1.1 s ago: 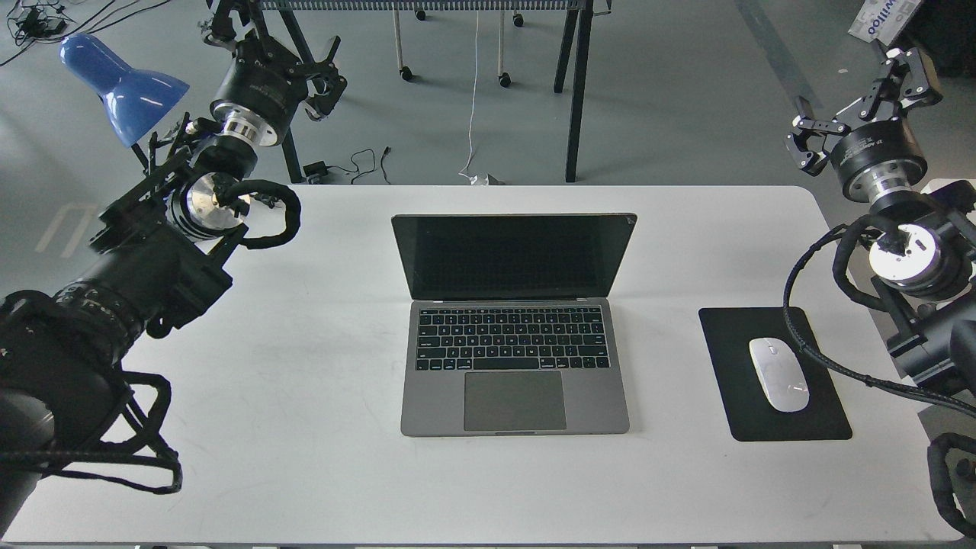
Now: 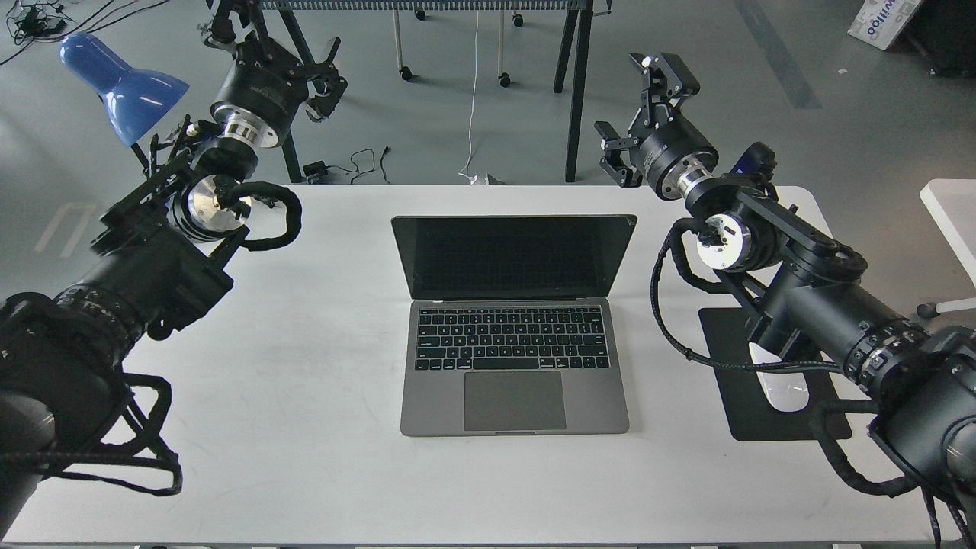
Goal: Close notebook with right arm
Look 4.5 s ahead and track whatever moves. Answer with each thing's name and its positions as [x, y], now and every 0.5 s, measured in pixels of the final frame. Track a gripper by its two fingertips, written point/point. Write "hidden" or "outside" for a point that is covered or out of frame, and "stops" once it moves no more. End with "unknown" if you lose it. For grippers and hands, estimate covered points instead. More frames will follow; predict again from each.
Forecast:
gray laptop: [514, 325] [514, 337] [514, 353] [514, 365] stops
robot's right gripper: [639, 53]/[607, 116] [565, 114]/[540, 175] [582, 155]/[562, 216] [566, 215]/[555, 273] [560, 258]/[553, 315] [563, 295]/[560, 350] [566, 305]/[565, 359] [606, 210]/[589, 268] [771, 39]/[708, 98] unknown

